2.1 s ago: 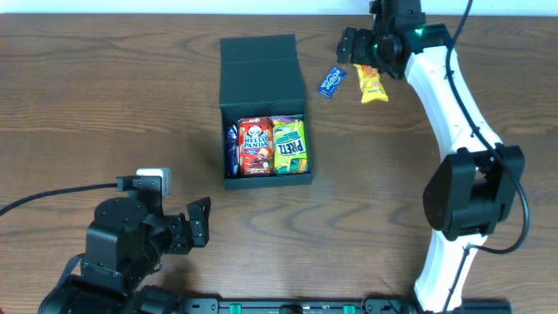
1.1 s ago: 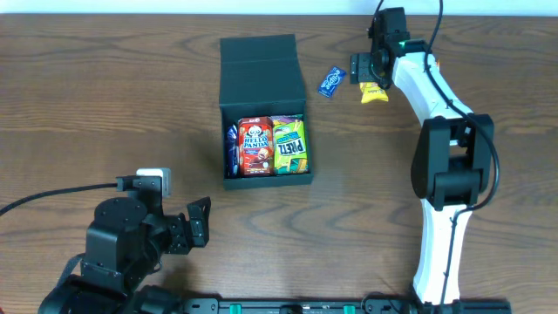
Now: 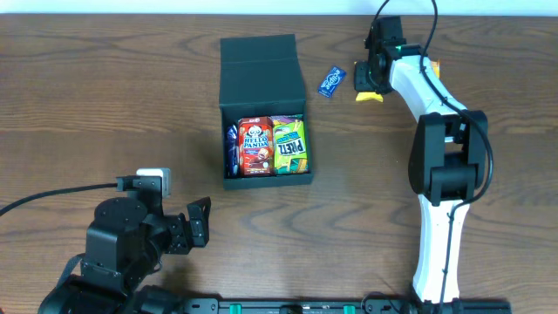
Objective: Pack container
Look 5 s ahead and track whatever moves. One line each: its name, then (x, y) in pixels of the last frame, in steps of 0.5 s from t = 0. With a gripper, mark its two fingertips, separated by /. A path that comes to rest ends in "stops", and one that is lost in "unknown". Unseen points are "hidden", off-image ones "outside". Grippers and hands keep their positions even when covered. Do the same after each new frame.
long yellow snack packet: (369, 82) (343, 86) (317, 91) (286, 129) (281, 140) (281, 141) (282, 143) (284, 141) (290, 141) stops
right gripper: (363, 84)/(376, 84) (337, 88)/(350, 87) (310, 92)/(324, 89) (282, 127)/(296, 124) (273, 137)/(292, 134) (265, 139)/(296, 136) (266, 141)/(296, 139) (271, 140)/(298, 138) (276, 140)/(301, 137) (270, 123)/(299, 121) (310, 72)/(342, 77)

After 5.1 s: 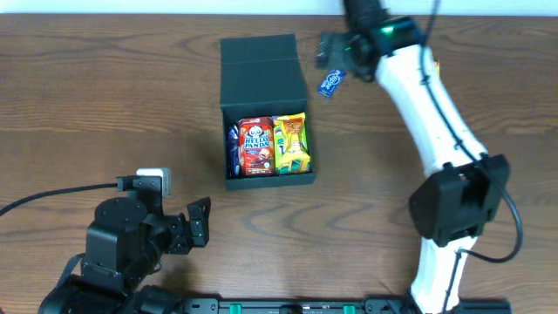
small yellow-orange snack packet: (428, 72) (428, 72) (428, 72) (428, 72) (427, 72) (422, 70) (415, 61) (377, 40) (297, 83) (273, 112) (275, 130)
right gripper: (321, 61)/(353, 67) (391, 40)/(424, 49) (400, 56)/(431, 62) (406, 69)/(437, 74) (407, 72)/(435, 76) (414, 71)/(429, 75) (408, 63)/(422, 67) (371, 46)/(384, 48) (292, 88)/(306, 84) (266, 116)/(280, 111) (267, 133)/(281, 128)

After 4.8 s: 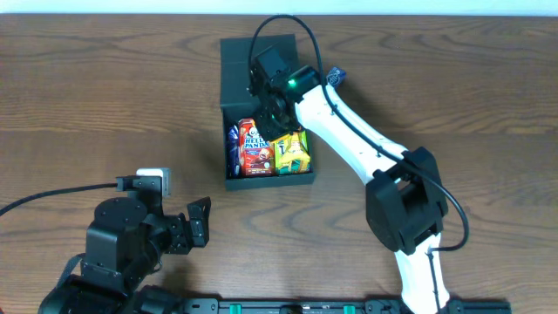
small yellow-orange snack packet: (274, 127) (276, 133) (275, 143) stops
right gripper: (266, 131)/(280, 126) (268, 135)/(282, 131) (261, 141)/(289, 135) (250, 110)/(281, 106) (292, 55)/(323, 62) (316, 50)/(345, 64) (323, 63)/(350, 80) (320, 72)/(346, 89) (319, 76)/(344, 91) (321, 77)/(341, 89) (324, 78)/(339, 87)

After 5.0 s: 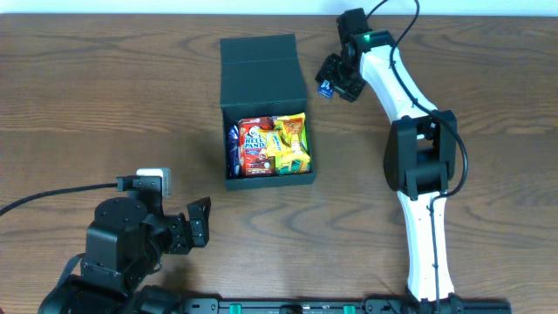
blue Eclipse gum pack: (331, 81) (338, 84) hidden hidden hidden (299, 82) hidden (234, 146) stops
right gripper: (323, 78)/(339, 87) (331, 83)/(345, 89) (334, 84)/(349, 86) (331, 83)/(346, 82) (326, 81)/(341, 79) (297, 91)/(312, 89) (246, 128)/(261, 125) (226, 147)/(241, 146) (226, 149)/(241, 147) (223, 149)/(247, 147) (270, 90)/(295, 90)

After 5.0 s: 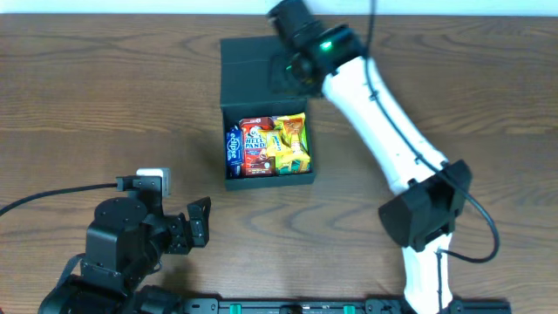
left gripper: (208, 199)/(205, 237) (209, 191)/(207, 231) (216, 143)/(217, 175) (196, 99)/(193, 119) (195, 66)/(189, 77) (204, 57)/(201, 64) (211, 65)/(209, 70) (215, 76)/(214, 81) (220, 87)/(218, 91) (222, 87)/(220, 92) (224, 85)/(223, 90)
right gripper: (274, 85)/(298, 85) (330, 49)/(350, 54) (333, 59)/(345, 63) (333, 65)/(340, 67) (333, 67)/(338, 69) (333, 68)/(338, 71) (330, 71)/(334, 74) (324, 74)/(327, 78) (314, 82)/(317, 86) (306, 84)/(309, 89) (307, 81)/(309, 86)

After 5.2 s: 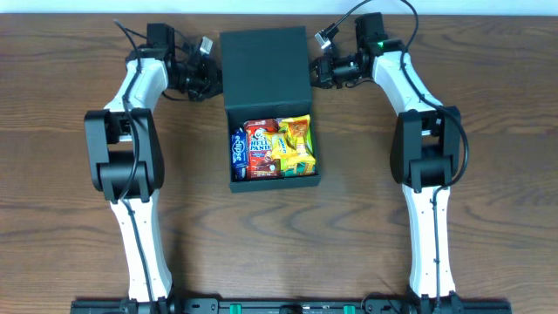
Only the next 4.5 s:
dark green box with hinged lid: (269, 109) (272, 99) (273, 107) (273, 133) (274, 148) stops
left gripper: (225, 85)/(223, 90) (226, 63)/(225, 69) (224, 77)/(223, 81) (226, 84)/(225, 88) (224, 87)/(223, 91) (217, 104)/(216, 109) (216, 148)/(215, 153) (220, 184)/(218, 190) (224, 220)/(221, 226) (211, 211)/(208, 219)
right gripper: (308, 79)/(310, 85) (315, 73)/(316, 78) (318, 88)/(320, 92) (313, 91)/(315, 94) (313, 80)/(315, 84) (327, 72)/(329, 76) (333, 96)/(335, 101) (319, 121)/(322, 126) (306, 147)/(309, 152) (306, 147)/(309, 152)

